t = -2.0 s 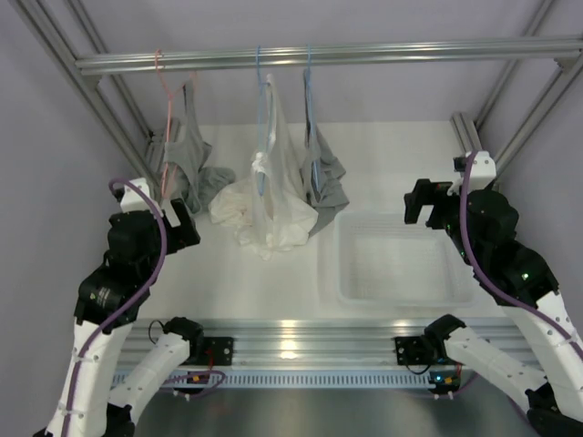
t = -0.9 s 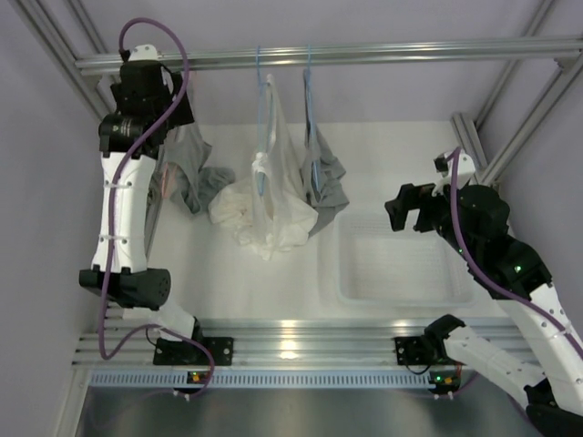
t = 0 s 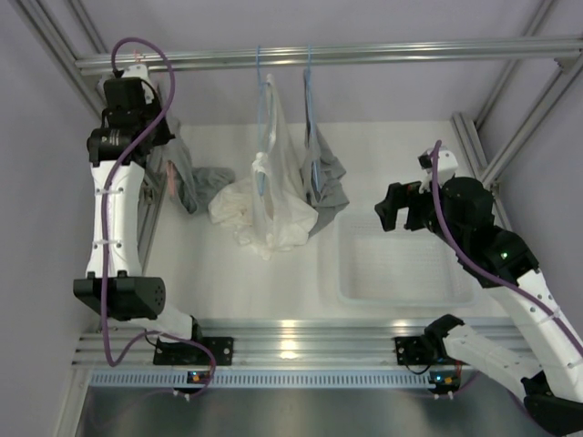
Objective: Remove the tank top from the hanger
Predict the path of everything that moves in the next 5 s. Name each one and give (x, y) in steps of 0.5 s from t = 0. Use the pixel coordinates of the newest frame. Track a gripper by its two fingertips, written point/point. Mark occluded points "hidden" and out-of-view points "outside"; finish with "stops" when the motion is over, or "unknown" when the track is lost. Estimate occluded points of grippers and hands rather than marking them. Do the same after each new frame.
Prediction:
pink wire hanger: (159, 126) (149, 129) (173, 174) (185, 226) (183, 239) (182, 243) (181, 245) (186, 248) (186, 251) (171, 238) (134, 194)
grey tank top: (184, 169) (184, 166) (192, 189) (200, 228) (203, 235) (203, 236) (204, 235) (208, 231) (210, 230) (208, 243) (204, 270)
robot's left gripper: (163, 132)/(163, 132) (157, 137)/(157, 137) (175, 192)/(176, 192) (190, 242)/(190, 242) (193, 253)/(193, 253) (193, 255)/(194, 255) (185, 255)/(186, 255) (193, 264)/(193, 264) (192, 271)/(193, 271) (178, 269)/(178, 269) (152, 232)/(152, 232)
robot's right gripper: (377, 206)/(412, 197) (376, 207)/(411, 197) (357, 213)/(383, 193) (241, 204)/(259, 166) (200, 215)/(215, 184) (200, 203)/(213, 181) (209, 185)/(210, 184) (222, 155)/(223, 154) (223, 143)/(224, 142) (219, 151)/(220, 150) (198, 206)/(198, 205)

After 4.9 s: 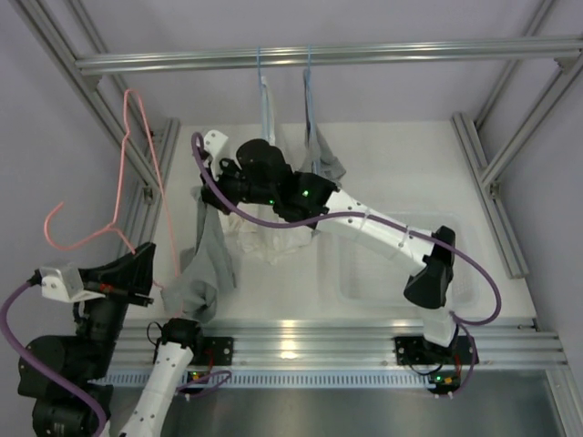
pink wire hanger: (133, 202) (138, 140) (141, 137) (157, 157) (168, 155) (158, 134) (154, 125) (152, 122) (153, 123) (147, 121) (152, 123)
grey tank top: (202, 269) (214, 276) (219, 280) (221, 281) stops
robot's left gripper: (150, 242)/(150, 242) (153, 169)/(154, 169) (147, 176)/(148, 176) (165, 183)/(165, 183) (165, 181)/(165, 181) (167, 143)/(167, 143) (158, 131)/(158, 131) (160, 128)/(161, 128) (135, 162)/(167, 150) (122, 222)/(160, 206) (89, 251)/(130, 231)
robot's right gripper: (198, 197)/(198, 197) (217, 226)/(217, 225) (237, 268)/(238, 268) (242, 308)/(260, 280) (252, 308)/(268, 277) (262, 316)/(275, 281) (262, 323)/(275, 288) (261, 328)/(273, 293) (250, 328)/(262, 293) (228, 314)/(243, 282) (218, 299)/(233, 270)

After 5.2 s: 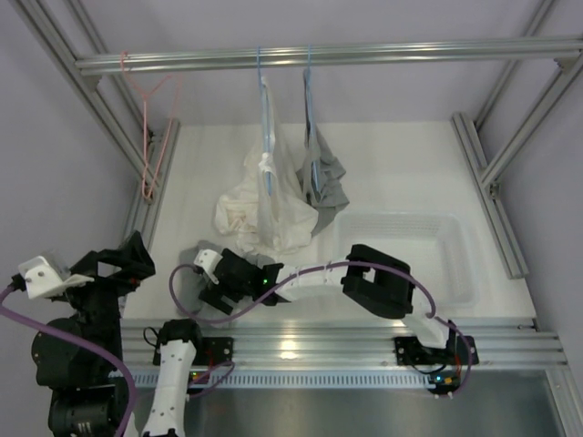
grey tank top: (224, 281) (224, 288) (250, 291) (316, 255) (365, 236) (384, 247) (388, 259) stops
robot's left gripper: (93, 251)/(134, 231) (94, 251)/(135, 232) (116, 244)/(158, 232) (151, 226)/(189, 222) (152, 225)/(190, 221) (160, 222)/(197, 221) (172, 210)/(206, 209) (181, 151)/(213, 147) (232, 126)/(266, 126) (252, 122)/(264, 122) (258, 117)/(259, 117)
robot's right gripper: (217, 302)/(231, 273) (224, 295)/(225, 294) (231, 272)/(232, 270) (319, 242)/(320, 240) (386, 201)/(388, 199) (394, 230)/(396, 229) (378, 245)/(414, 243) (387, 227)/(425, 228) (381, 231)/(419, 228) stops

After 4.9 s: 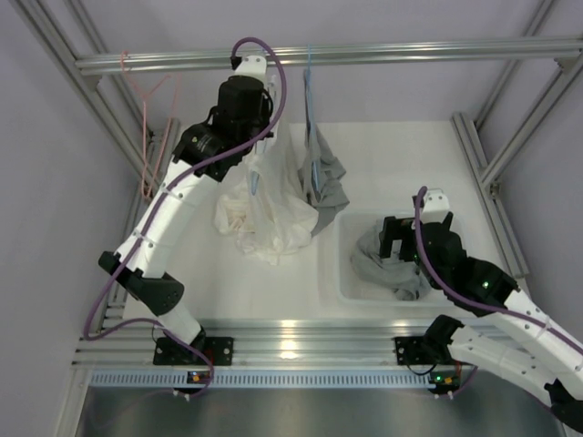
blue wire hanger: (261, 125) (239, 131) (214, 172) (202, 225) (203, 238) (200, 237) (199, 234) (196, 226) (194, 189) (198, 124) (176, 115)
white tank top: (268, 197) (263, 195) (251, 212) (238, 246) (236, 256) (234, 253) (235, 248) (237, 247) (238, 252) (241, 252) (237, 261)
robot's left gripper: (260, 118)/(260, 118) (241, 113)/(242, 113) (210, 166)/(211, 166) (191, 226)/(191, 226) (194, 240)/(194, 241) (189, 241)/(189, 241) (186, 240)/(186, 240) (181, 240)/(181, 240) (182, 208)/(182, 208) (200, 143)/(200, 143) (184, 142)/(185, 142)
robot's right gripper: (382, 233)/(419, 229) (382, 234)/(419, 231) (347, 229)/(376, 212) (253, 197)/(272, 173) (240, 186)/(250, 175) (247, 171)/(247, 171) (250, 146)/(251, 145) (255, 139)/(255, 139) (249, 184)/(250, 184) (262, 243)/(262, 243) (227, 268)/(227, 267)

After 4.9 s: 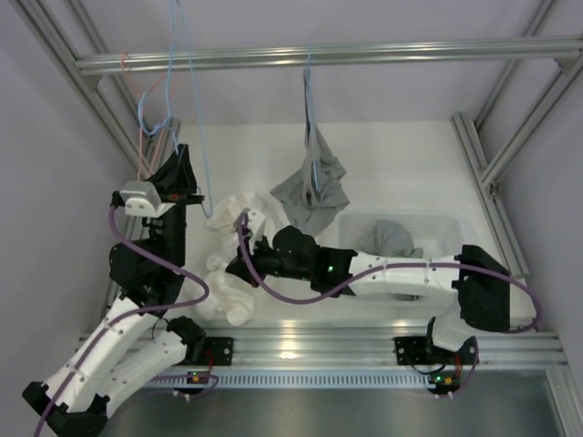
blue wire hanger: (179, 109) (155, 158) (183, 193) (188, 161) (186, 115) (190, 118) (191, 119) (191, 119) (195, 119) (189, 119) (196, 119)
white tank top: (237, 261) (237, 261) (237, 261) (237, 261) (237, 261) (237, 261) (237, 261) (237, 261) (237, 261) (232, 265) (248, 275)
robot's left gripper: (184, 144)/(185, 144) (151, 176)/(152, 176) (179, 218)/(180, 218) (201, 158)/(201, 158) (179, 104)/(179, 104) (193, 122)/(193, 122) (166, 154)/(202, 148) (137, 227)/(174, 218) (134, 245)/(169, 233) (136, 244)/(172, 233) (145, 239)/(180, 228)
robot's right gripper: (227, 267)/(227, 267) (251, 273)/(251, 273) (249, 271)/(267, 255) (267, 270)/(289, 244) (277, 273)/(298, 246) (280, 274)/(302, 247) (266, 274)/(289, 247) (241, 278)/(261, 250) (243, 264)/(266, 243) (247, 261)/(248, 260) (261, 258)/(263, 256)

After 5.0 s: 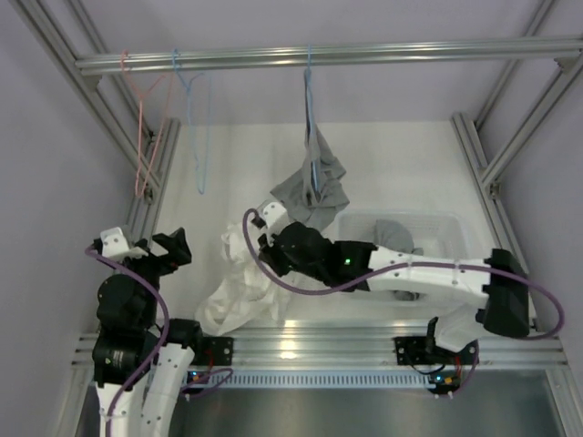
white tank top: (250, 276) (291, 233) (349, 197) (395, 203) (394, 242) (389, 257) stops
robot's left gripper: (145, 239)/(180, 228) (141, 242)/(176, 231) (141, 243)/(176, 231) (141, 243)/(176, 232) (143, 242)/(178, 232) (143, 242)/(178, 232) (143, 243)/(178, 232) (146, 241)/(181, 231) (153, 237)/(188, 227) (167, 229)/(201, 220) (172, 228)/(206, 221)
robot's right gripper: (262, 253)/(264, 251) (300, 227)/(302, 224) (373, 177)/(376, 175) (422, 193)/(426, 193) (406, 230)/(409, 230) (399, 257)/(402, 257) (391, 253)/(393, 254) (380, 242)/(402, 248) (387, 235)/(422, 239) (443, 199)/(489, 201) (457, 223)/(504, 227)

